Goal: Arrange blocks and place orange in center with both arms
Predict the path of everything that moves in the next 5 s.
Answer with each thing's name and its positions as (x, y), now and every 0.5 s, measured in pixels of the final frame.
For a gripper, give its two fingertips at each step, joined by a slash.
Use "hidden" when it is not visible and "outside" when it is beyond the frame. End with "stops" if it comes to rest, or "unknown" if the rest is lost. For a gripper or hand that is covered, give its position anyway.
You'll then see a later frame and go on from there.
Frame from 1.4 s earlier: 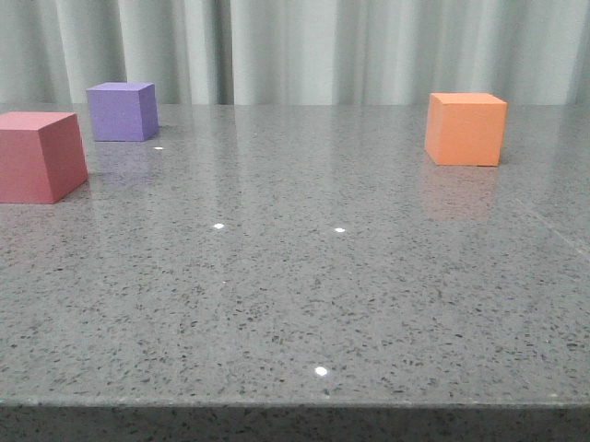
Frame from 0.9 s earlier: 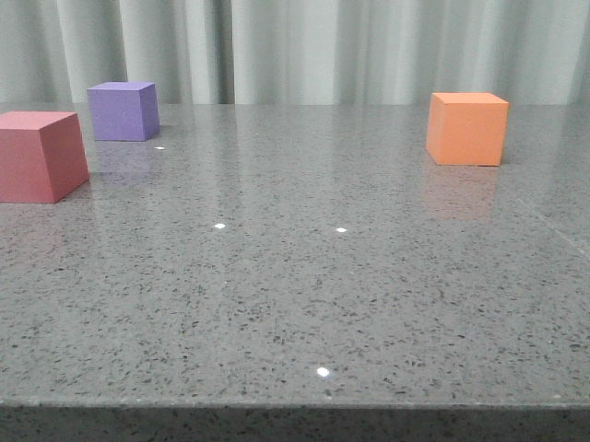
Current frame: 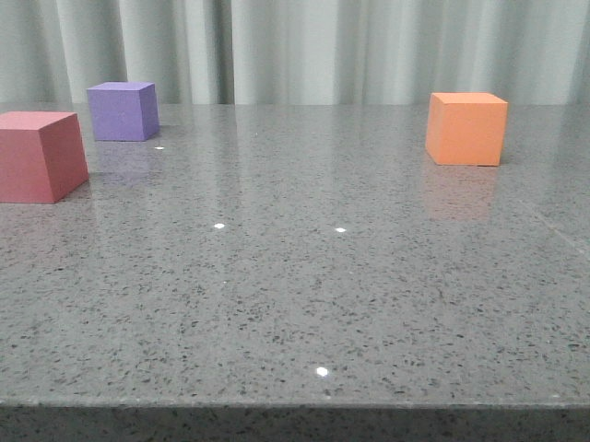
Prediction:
orange block: (466, 129) (466, 129) (466, 129) (466, 129) (468, 128) (448, 104) (358, 48) (297, 95) (261, 122) (261, 122) (261, 127)
right gripper: outside outside outside (450, 43)/(537, 56) (442, 89)/(517, 89) (414, 92)/(484, 84) (322, 35)/(392, 30) (263, 83)/(331, 84) (228, 111)/(295, 116) (227, 110)/(296, 116) (221, 102)/(302, 108)

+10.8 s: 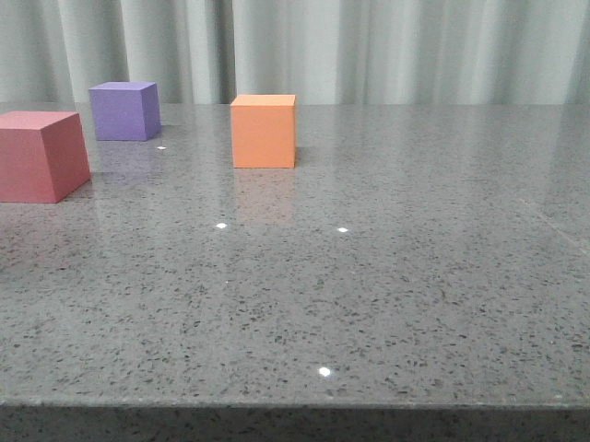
orange block: (261, 131) (261, 131) (261, 131) (261, 131) (261, 131) (255, 130) (207, 62) (92, 30) (65, 58) (71, 78) (78, 96)
left gripper: outside outside (199, 52)/(295, 42) (208, 72)/(301, 66) (217, 107)/(305, 107) (220, 120)/(293, 125) (172, 47)/(241, 55) (50, 14)/(128, 22) (25, 43)/(100, 52) (32, 65)/(104, 74) (39, 83)/(110, 93)

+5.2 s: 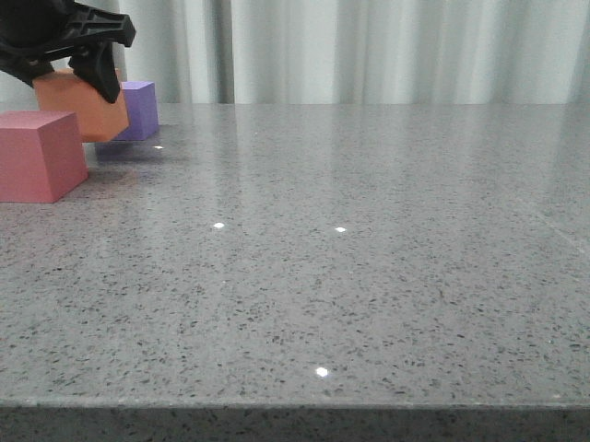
orange block: (81, 105) (86, 123) stops
left gripper: (42, 92)/(113, 102) (48, 108)/(118, 119) (40, 123)/(131, 135) (5, 19)/(104, 20) outside outside outside outside outside outside outside

